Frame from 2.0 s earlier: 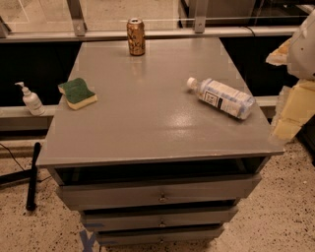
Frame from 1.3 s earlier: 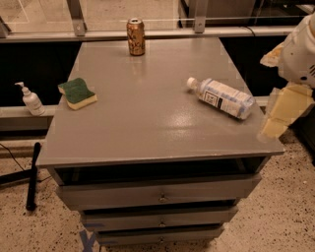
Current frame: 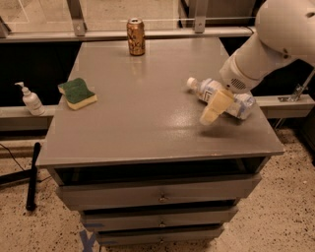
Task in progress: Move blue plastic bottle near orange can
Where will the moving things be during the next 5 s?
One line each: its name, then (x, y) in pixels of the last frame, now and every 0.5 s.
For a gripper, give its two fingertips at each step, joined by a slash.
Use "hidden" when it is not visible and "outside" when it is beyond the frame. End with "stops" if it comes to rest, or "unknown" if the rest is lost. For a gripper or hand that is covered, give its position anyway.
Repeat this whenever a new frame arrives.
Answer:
clear plastic bottle with blue label: (223, 97) (221, 98) (211, 92) (203, 82) (197, 73) (192, 66) (184, 49) (180, 30) (177, 23) (175, 20) (172, 18)
robot gripper with yellow fingers: (204, 122)/(223, 69) (200, 109)/(212, 79) (190, 96)/(199, 76) (182, 86)/(191, 65) (177, 77)/(186, 57) (172, 69)/(181, 50) (165, 50)/(174, 32) (162, 30)/(171, 14) (160, 20)/(172, 7) (160, 15)/(174, 5) (160, 10)/(176, 3)

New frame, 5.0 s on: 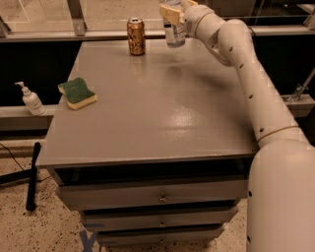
clear plastic bottle with blue label: (172, 18) (161, 12) (158, 17) (168, 25) (168, 31) (165, 37) (162, 43) (155, 47) (152, 48) (149, 48) (147, 48)
robot gripper with yellow fingers: (160, 10)/(176, 3) (147, 5)/(162, 1) (143, 15)/(157, 3) (151, 27)/(162, 9) (152, 34)/(161, 16) (151, 43)/(157, 22) (150, 52)/(151, 29) (143, 57)/(143, 33) (140, 58)/(138, 35) (138, 59)/(136, 35) (140, 63)/(135, 31)

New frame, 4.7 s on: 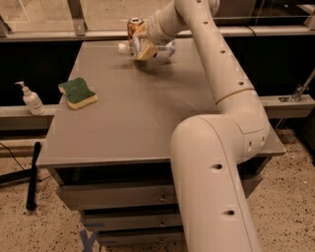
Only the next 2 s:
clear plastic bottle with blue label: (149, 48) (146, 48) (144, 49) stops
robot gripper with yellow fingers: (137, 59)/(135, 35) (141, 64)/(135, 29) (144, 70)/(136, 23) (151, 70)/(147, 17) (164, 61)/(178, 13)

